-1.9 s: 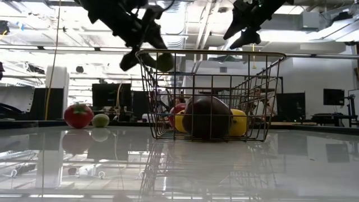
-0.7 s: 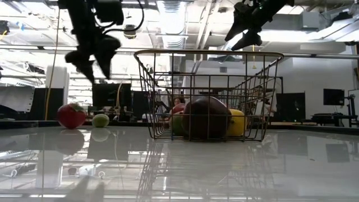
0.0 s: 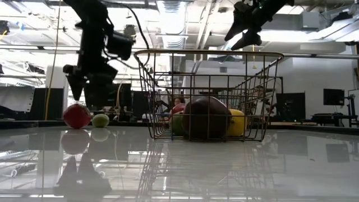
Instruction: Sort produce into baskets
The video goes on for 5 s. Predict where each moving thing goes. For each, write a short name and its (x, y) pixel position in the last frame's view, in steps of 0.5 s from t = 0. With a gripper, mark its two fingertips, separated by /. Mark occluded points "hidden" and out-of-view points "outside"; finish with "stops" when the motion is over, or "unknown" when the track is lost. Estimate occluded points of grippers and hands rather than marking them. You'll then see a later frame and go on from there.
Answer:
red tomato: (77, 116) (75, 116) (84, 116) (93, 116) (132, 83) (170, 58) (171, 88) (172, 111) (172, 115) stops
small light green fruit: (100, 121) (100, 121) (100, 121) (100, 121) (100, 121) (100, 121) (100, 121) (100, 121) (100, 121) (104, 117) (123, 97)
dark purple eggplant: (206, 117) (206, 117) (206, 117) (206, 117) (206, 117) (209, 117) (216, 117) (220, 117) stops
robot's left gripper: (78, 100)/(89, 106) (68, 114)/(80, 118) (72, 115)/(85, 119) (84, 118)/(96, 120) (123, 94)/(135, 88) (171, 63)/(181, 43) (146, 66)/(159, 55) (105, 99)/(119, 97) (95, 113)/(109, 117) (97, 117)/(111, 121) (95, 120)/(105, 122)
robot's right gripper: (225, 40)/(232, 50) (225, 40)/(232, 50) (225, 40)/(232, 50) (225, 40)/(232, 50) (225, 40)/(232, 50) (224, 39)/(230, 49) (226, 40)/(233, 50) (223, 35)/(228, 45) (222, 31)/(226, 43) stops

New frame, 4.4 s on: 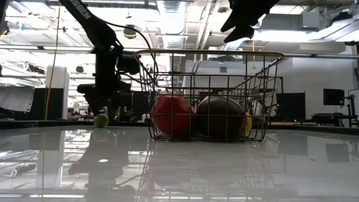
small light green fruit: (100, 121) (119, 101) (138, 81) (154, 65) hidden hidden hidden hidden hidden hidden hidden
robot's left gripper: (97, 116)/(110, 120) (95, 119)/(106, 122) (117, 113)/(126, 109) (156, 69)/(163, 58) (153, 79)/(164, 67) (144, 98)/(146, 102) (160, 114)/(161, 115) (166, 117)/(166, 117) (166, 117)/(167, 117) (166, 124)/(166, 124) (155, 126)/(154, 125)
robot's right gripper: (221, 31)/(225, 42) (221, 31)/(225, 42) (222, 31)/(225, 42) (222, 34)/(227, 44) (223, 35)/(227, 45) (224, 35)/(229, 46) (225, 34)/(231, 47) (224, 34)/(231, 47) (222, 33)/(229, 46) stops

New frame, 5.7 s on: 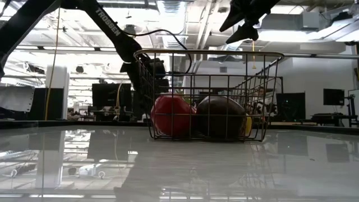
robot's left gripper: (158, 122)/(159, 119) (157, 128)/(160, 127) (152, 128)/(155, 129) (148, 127)/(147, 128) (145, 123)/(143, 125) (143, 124)/(141, 125) (140, 122)/(139, 122) (153, 94)/(153, 94) (180, 70)/(180, 69) (191, 78)/(197, 73) (178, 69)/(183, 64)
robot's right gripper: (220, 31)/(227, 44) (220, 31)/(227, 43) (220, 31)/(227, 43) (220, 31)/(227, 43) (220, 30)/(227, 43) (220, 30)/(227, 43) (220, 31)/(226, 43) (221, 33)/(228, 44) (234, 44)/(241, 55) (289, 50)/(285, 66) outside/(334, 76)

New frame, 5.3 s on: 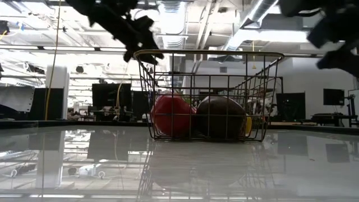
yellow-orange fruit: hidden hidden hidden hidden (279, 46) (218, 48) hidden hidden hidden hidden hidden
robot's left gripper: (160, 65)/(165, 59) (139, 51)/(145, 46) (137, 43)/(143, 36) (137, 42)/(142, 36) (136, 19)/(140, 9) (123, 24)/(128, 15) (104, 41)/(108, 29) (96, 40)/(94, 25) (96, 36)/(92, 20) (94, 44)/(88, 27) (94, 55)/(88, 39)
robot's right gripper: outside outside outside outside (264, 30)/(259, 47) (200, 31)/(206, 52) (223, 13)/(226, 36) outside/(257, 25) (291, 3)/(280, 33) (277, 34)/(276, 58) (278, 67)/(284, 88)

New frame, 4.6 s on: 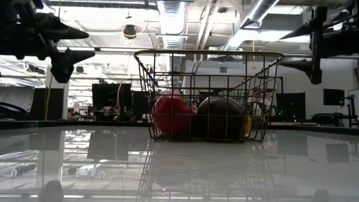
robot's right gripper: (276, 40)/(277, 64) (280, 73)/(287, 93) (281, 75)/(289, 95) stops

